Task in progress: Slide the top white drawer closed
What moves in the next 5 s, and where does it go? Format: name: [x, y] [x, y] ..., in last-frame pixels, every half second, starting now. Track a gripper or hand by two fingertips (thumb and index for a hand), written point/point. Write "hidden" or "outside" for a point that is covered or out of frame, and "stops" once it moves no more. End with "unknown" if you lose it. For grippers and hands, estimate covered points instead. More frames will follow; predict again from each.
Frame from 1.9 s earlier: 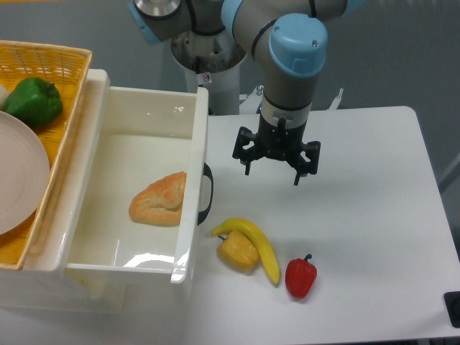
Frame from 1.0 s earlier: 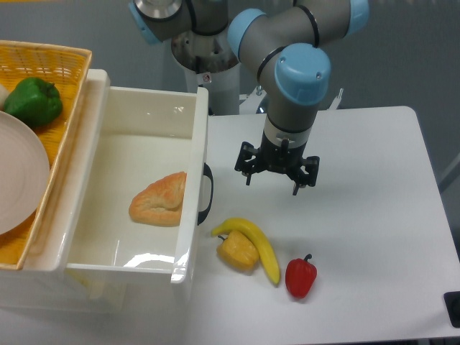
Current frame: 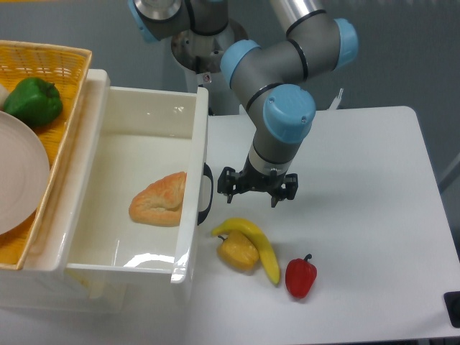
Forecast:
white drawer with black handle: [142, 184] [142, 184] [142, 184] [142, 184] [142, 184] [141, 184] [137, 184] [133, 184] [128, 184] [123, 184] [118, 184]
triangular bread pastry: [161, 201] [161, 201] [161, 201] [161, 201] [161, 201] [158, 201] [151, 200] [143, 200] [131, 200] [120, 198] [109, 197]
gripper: [272, 202]/[232, 199] [271, 205]/[231, 203] [272, 207]/[233, 205] [267, 212]/[229, 209] [262, 213]/[224, 210] [258, 214]/[220, 210] [256, 213]/[218, 210] [244, 214]/[205, 209] [233, 215]/[194, 209] [222, 215]/[182, 207] [213, 214]/[173, 205]

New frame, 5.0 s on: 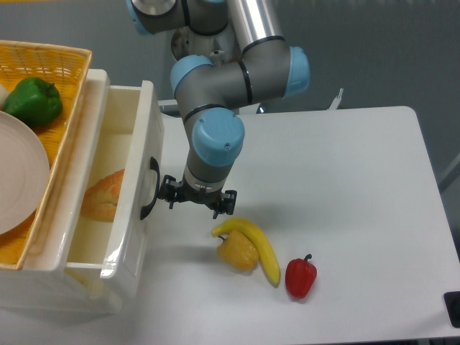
white drawer with black handle: [118, 184] [115, 183] [112, 183] [110, 183] [108, 183] stops
triangular bread pastry: [109, 197] [102, 196] [96, 196] [90, 195] hidden hidden hidden hidden hidden hidden hidden
gripper: [213, 214]/[173, 205] [205, 214]/[165, 204] [201, 213]/[161, 203] [196, 213]/[156, 202] [190, 213]/[151, 201] [189, 212]/[149, 201] [187, 212]/[147, 200] [186, 212]/[145, 200] [196, 212]/[156, 201] [239, 211]/[198, 199] [300, 199]/[260, 184]

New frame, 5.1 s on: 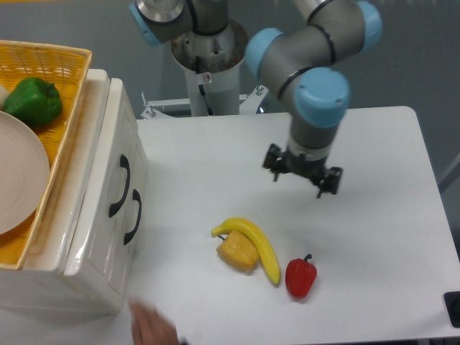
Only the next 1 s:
white drawer with black handle: [106, 183] [106, 183] [121, 184]
human hand: [134, 327]/[132, 302] [121, 223]/[117, 188] [157, 218]/[158, 193]
gripper: [317, 194]/[277, 179] [354, 168]/[315, 151] [366, 146]/[331, 123]

